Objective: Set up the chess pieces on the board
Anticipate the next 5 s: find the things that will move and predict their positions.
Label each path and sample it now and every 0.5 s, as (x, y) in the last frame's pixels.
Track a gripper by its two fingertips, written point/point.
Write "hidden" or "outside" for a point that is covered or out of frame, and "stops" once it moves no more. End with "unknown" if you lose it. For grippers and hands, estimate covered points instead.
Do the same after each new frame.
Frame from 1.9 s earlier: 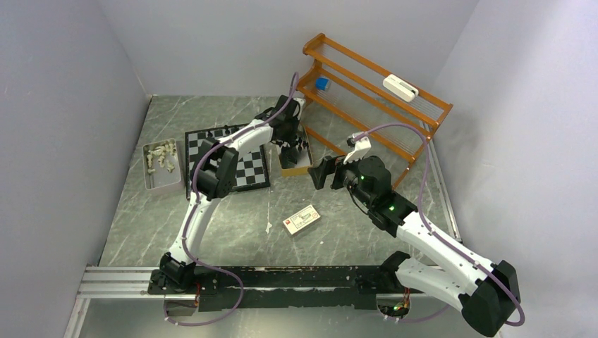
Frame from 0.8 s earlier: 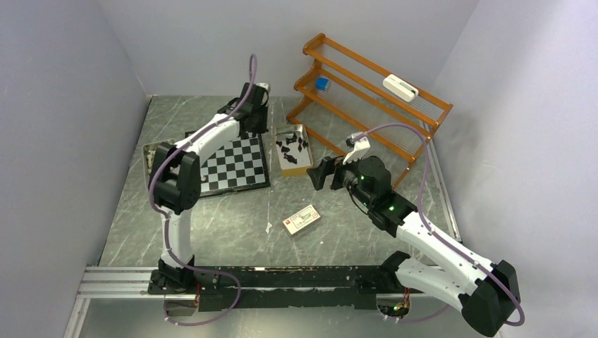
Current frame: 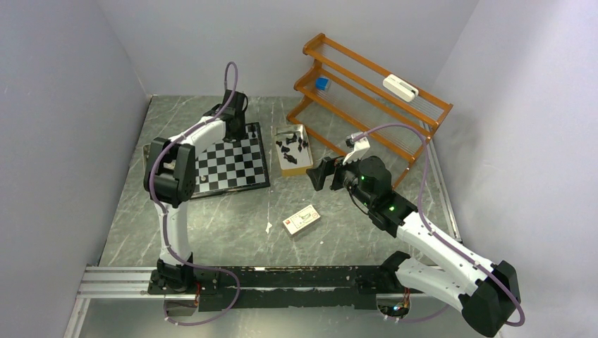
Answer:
robot's left gripper: (239, 137)/(241, 136) (236, 137)/(238, 137) (237, 136)/(239, 136) (235, 136)/(240, 136) (236, 136)/(242, 136) (235, 126)/(241, 126) (249, 126)/(255, 126) (243, 130)/(247, 130) (239, 136)/(241, 136) stops

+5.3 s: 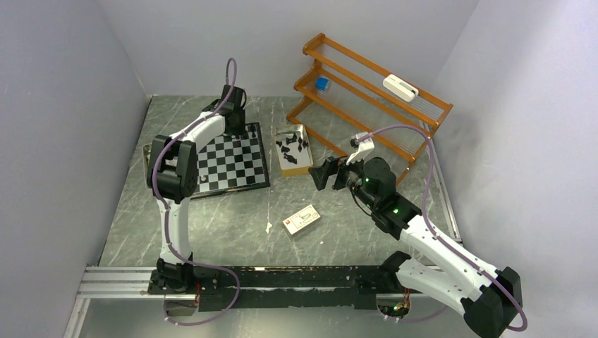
robot's left gripper: (239, 134)/(242, 133) (241, 129)/(244, 129) (240, 130)/(243, 130) (240, 131)/(242, 131) (239, 131)/(242, 131) (238, 131)/(241, 131) (238, 130)/(240, 131) (237, 131)/(239, 131) (236, 132)/(238, 132) (237, 129)/(242, 129) (247, 115)/(253, 115)

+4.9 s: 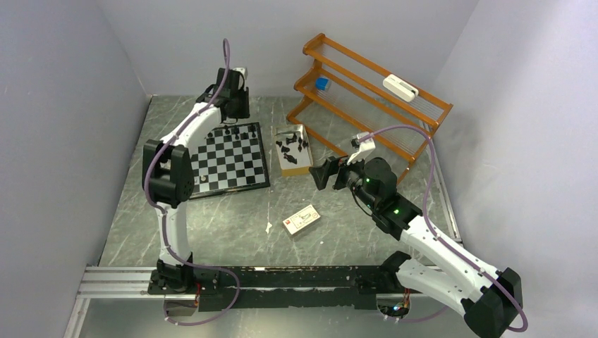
robot's left gripper: (245, 114)/(251, 114) (293, 131)/(297, 132) (297, 144)/(301, 145) (299, 143)/(304, 145) (300, 142)/(304, 143) (299, 141)/(303, 143) (299, 142)/(303, 144) stops

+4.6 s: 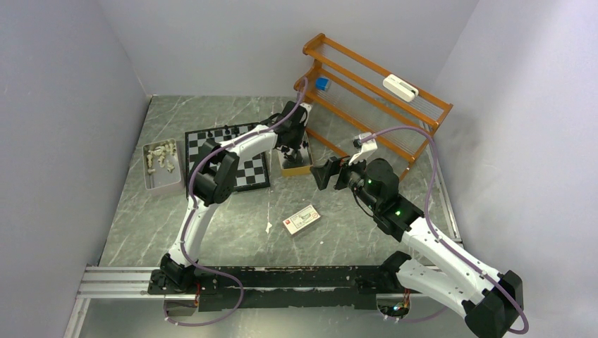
robot's left gripper: (296, 144)/(300, 145) (297, 145)/(298, 146) (296, 139)/(298, 140) (261, 122)/(264, 122) (230, 121)/(232, 121) (225, 134)/(227, 134) (227, 139)/(229, 138) (228, 136)/(230, 136) stops

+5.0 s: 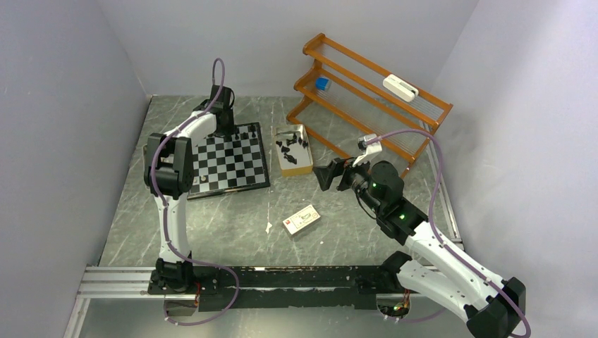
robot's left gripper: (227, 134)/(231, 133) (225, 132)/(231, 132) (228, 139)/(229, 139) (229, 142)/(230, 142) (229, 142)/(230, 142) (229, 140)/(230, 140) (228, 141)/(230, 140) (229, 126)/(234, 125) (268, 126)/(275, 127) (292, 131)/(297, 132) (297, 140)/(302, 142)

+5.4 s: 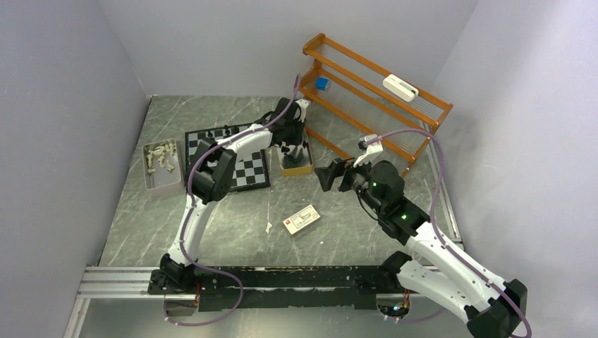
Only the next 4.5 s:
robot's left gripper: (299, 139)/(303, 141) (300, 136)/(304, 138) (302, 138)/(304, 139) (301, 137)/(303, 138) (289, 129)/(291, 129) (244, 129)/(246, 129) (219, 134)/(221, 134) stops

